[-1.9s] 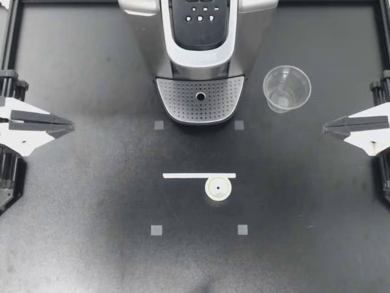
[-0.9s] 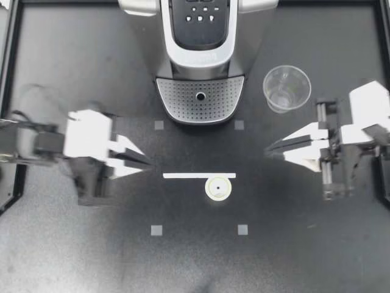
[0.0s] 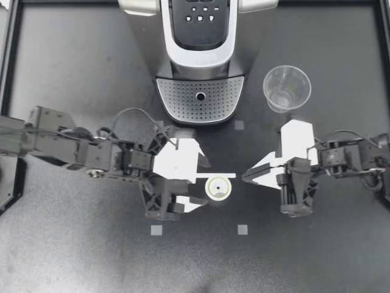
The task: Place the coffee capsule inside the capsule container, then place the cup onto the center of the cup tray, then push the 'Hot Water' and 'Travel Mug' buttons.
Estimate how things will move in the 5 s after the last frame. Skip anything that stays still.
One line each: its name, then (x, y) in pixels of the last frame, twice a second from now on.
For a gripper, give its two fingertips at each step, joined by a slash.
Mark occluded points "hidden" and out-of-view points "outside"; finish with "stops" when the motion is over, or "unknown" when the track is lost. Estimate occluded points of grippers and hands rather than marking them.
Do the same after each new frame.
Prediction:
white coffee capsule: (218, 189) (218, 189) (218, 189) (218, 189) (218, 189) (218, 189) (212, 187) (195, 184) (187, 182) stops
coffee machine lid with silver handle: (199, 32) (199, 32) (199, 32) (199, 32) (199, 32) (199, 32) (199, 32) (199, 32) (199, 31) (200, 27) (200, 22)
robot's left gripper: (207, 160)/(203, 206) (210, 164)/(208, 208) (211, 166)/(209, 209) (213, 168)/(211, 210) (216, 168)/(214, 210) (219, 172)/(218, 206) (217, 176)/(216, 202) (194, 171)/(194, 199) (188, 168)/(187, 197) stops
robot's right gripper: (248, 178)/(248, 176) (240, 181)/(240, 178) (237, 182)/(237, 180) (235, 182)/(235, 180) (233, 186)/(233, 184) (231, 186)/(231, 184) (230, 181)/(230, 179) (229, 105)/(230, 103) (218, 72)/(219, 70) (222, 52)/(222, 50) (224, 7)/(225, 5)

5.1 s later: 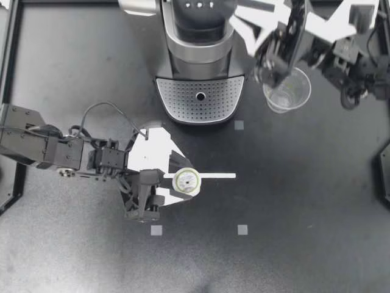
white coffee capsule: (187, 182) (188, 181) (193, 166) (195, 119) (200, 74) (200, 66) (199, 60) (198, 58) (200, 54) stops
coffee machine lid with silver handle: (200, 21) (199, 16) (199, 11) stops
robot's left gripper: (188, 168)/(187, 197) (189, 167)/(188, 196) (198, 157)/(194, 189) (198, 100)/(192, 137) (206, 59)/(201, 95) (205, 43)/(202, 79) (202, 45)/(199, 80) (201, 38)/(198, 78) (204, 31)/(202, 83) (189, 64)/(192, 119) (151, 107)/(151, 162)

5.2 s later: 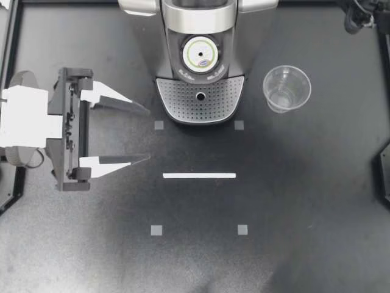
coffee machine lid with silver handle: (199, 10) (199, 10) (199, 19) (199, 25) (199, 30) stops
robot's left gripper: (145, 106)/(144, 161) (143, 103)/(143, 158) (143, 103)/(143, 158) (145, 106)/(144, 162) (145, 109)/(143, 164) (145, 112)/(142, 166) (145, 115)/(144, 167) (143, 118)/(142, 168) (141, 119)/(140, 168) stops
robot's right gripper: outside outside outside outside (222, 23)/(223, 21) (261, 36)/(262, 34) (322, 80)/(323, 80) (321, 90)/(327, 90) (313, 88)/(328, 90) (306, 90)/(321, 92) (309, 91)/(313, 91)

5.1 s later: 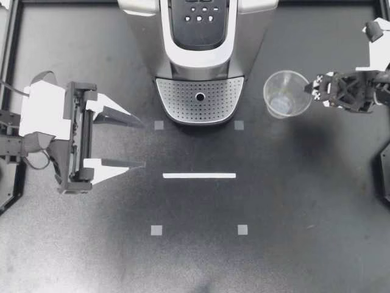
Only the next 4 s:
clear plastic cup: (287, 94) (261, 98) (229, 89) (211, 86) (209, 86) stops
robot's left gripper: (140, 120)/(140, 168) (140, 119)/(139, 168) (140, 120)/(139, 168) (136, 120)/(135, 168) (134, 120)/(133, 169) (134, 121)/(133, 169) (132, 120)/(131, 168) (132, 122)/(130, 170) (132, 128)/(129, 175)
robot's right gripper: (310, 89)/(312, 89) (287, 91)/(288, 91) (251, 82)/(253, 82) (235, 79)/(236, 79) (230, 78)/(232, 79) (218, 78)/(231, 79) (217, 75)/(231, 76) (237, 83)/(252, 83) (254, 125)/(263, 108)

